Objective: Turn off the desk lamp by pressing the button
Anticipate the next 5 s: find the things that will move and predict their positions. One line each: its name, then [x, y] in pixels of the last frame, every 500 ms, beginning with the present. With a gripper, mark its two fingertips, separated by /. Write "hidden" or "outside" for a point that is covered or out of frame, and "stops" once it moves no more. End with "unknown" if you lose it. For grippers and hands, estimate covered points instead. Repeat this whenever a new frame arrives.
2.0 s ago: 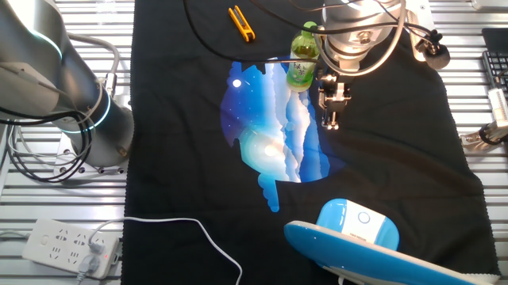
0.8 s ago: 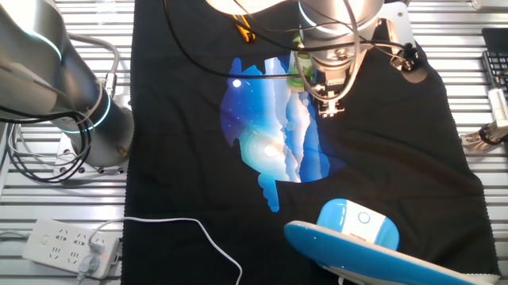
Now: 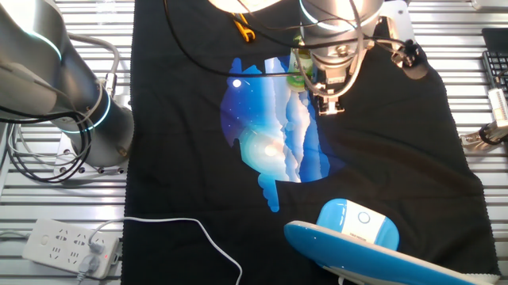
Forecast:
gripper: [324, 106]/[324, 106] [324, 116]/[324, 116] [323, 129]/[323, 129] [319, 142]/[319, 142] [318, 150]/[318, 150] [317, 150]/[317, 150] [318, 150]/[318, 150] [317, 151]/[317, 151] [318, 151]/[318, 151] [318, 151]/[318, 151] [326, 160]/[326, 160]

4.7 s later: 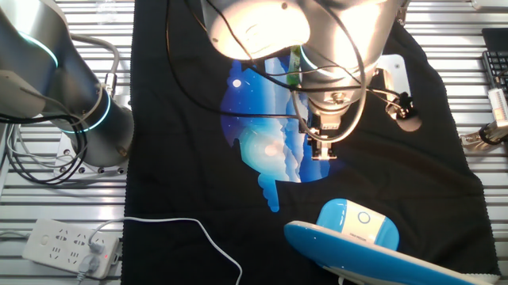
gripper: [318, 151]/[318, 151] [329, 163]/[329, 163] [333, 175]/[333, 175] [343, 188]/[343, 188] [348, 192]/[348, 192] [351, 195]/[351, 195] [353, 199]/[353, 199] [356, 204]/[356, 204] [358, 206]/[358, 206] [361, 206]/[361, 206] [362, 209]/[362, 209]

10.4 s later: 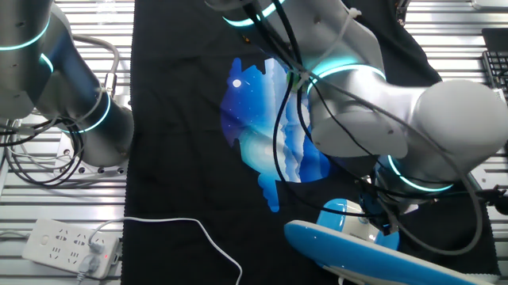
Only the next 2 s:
gripper: [367, 216]/[367, 216] [367, 214]/[367, 214] [363, 205]/[363, 205] [358, 177]/[358, 177] [345, 153]/[345, 153]

